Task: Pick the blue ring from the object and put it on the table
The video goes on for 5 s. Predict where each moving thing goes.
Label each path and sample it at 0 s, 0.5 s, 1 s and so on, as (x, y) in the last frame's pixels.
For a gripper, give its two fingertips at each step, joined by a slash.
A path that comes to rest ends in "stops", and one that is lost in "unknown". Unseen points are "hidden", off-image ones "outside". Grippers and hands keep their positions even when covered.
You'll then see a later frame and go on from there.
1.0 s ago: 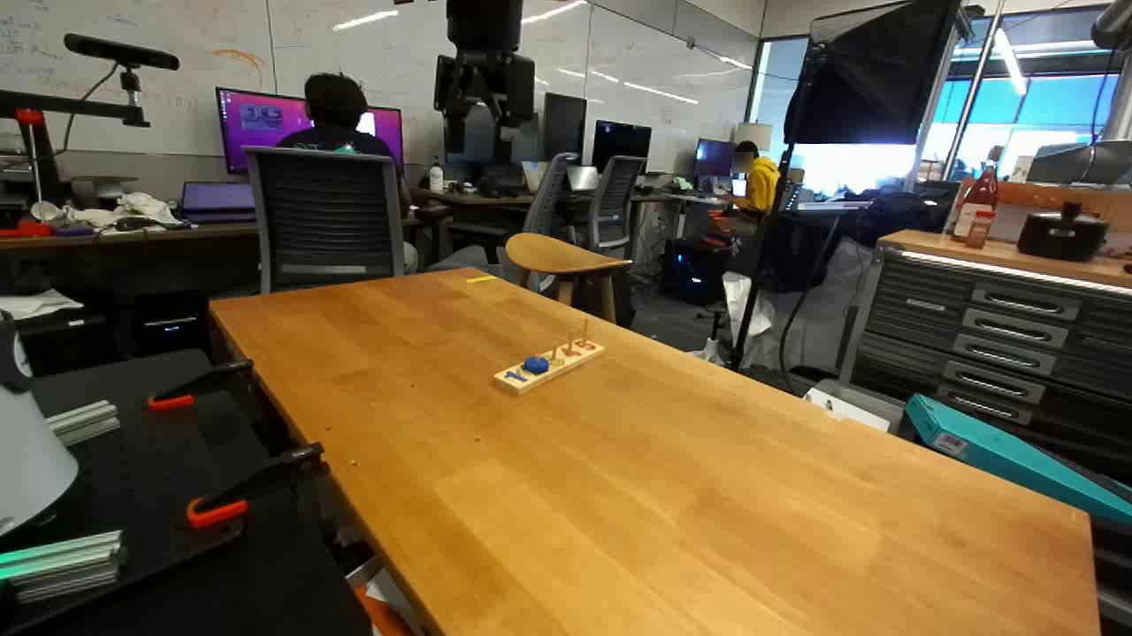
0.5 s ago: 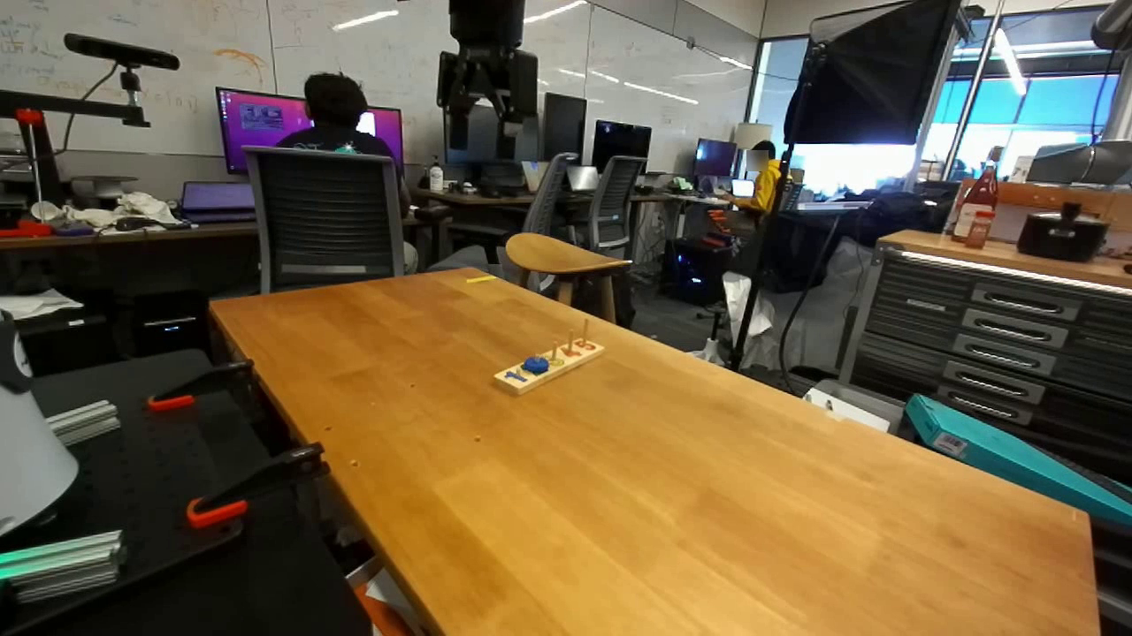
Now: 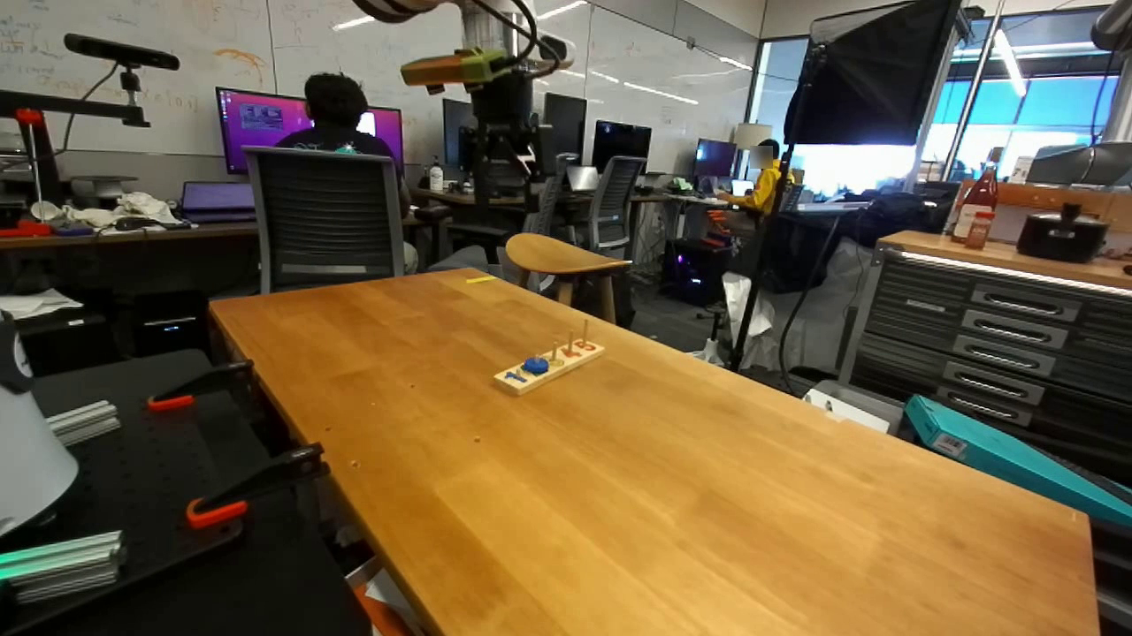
blue ring: (536, 366) (536, 366) (536, 366) (536, 366) (536, 366) (537, 366) (539, 366) (540, 364) (540, 356) (527, 327) (502, 340)
gripper: (532, 213)/(485, 208) (568, 284)/(522, 276) (567, 339)/(524, 327) (558, 365)/(516, 351) (554, 375)/(514, 362) (547, 378)/(520, 369) (560, 371)/(518, 357) (554, 369)/(529, 361) (554, 361)/(535, 355) (541, 323)/(523, 318) (518, 343)/(500, 337)

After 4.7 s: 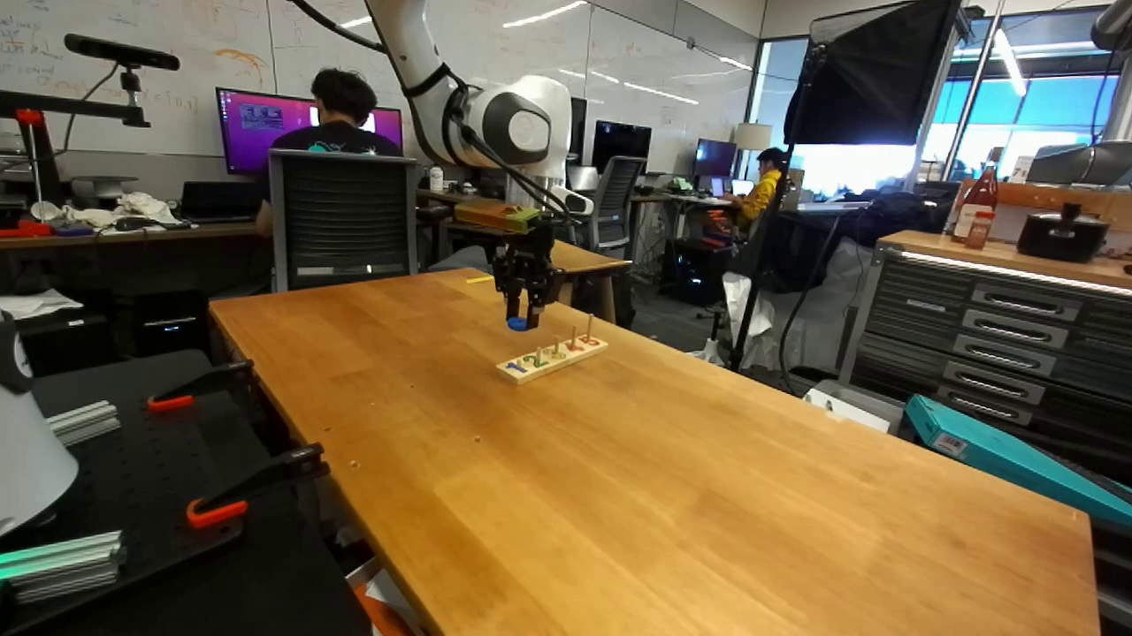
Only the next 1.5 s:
blue ring: (518, 323) (488, 355) (479, 359) (479, 359)
gripper: (531, 328)/(514, 322) (510, 353)/(489, 345) (533, 327)/(494, 314) (559, 254)/(519, 247)

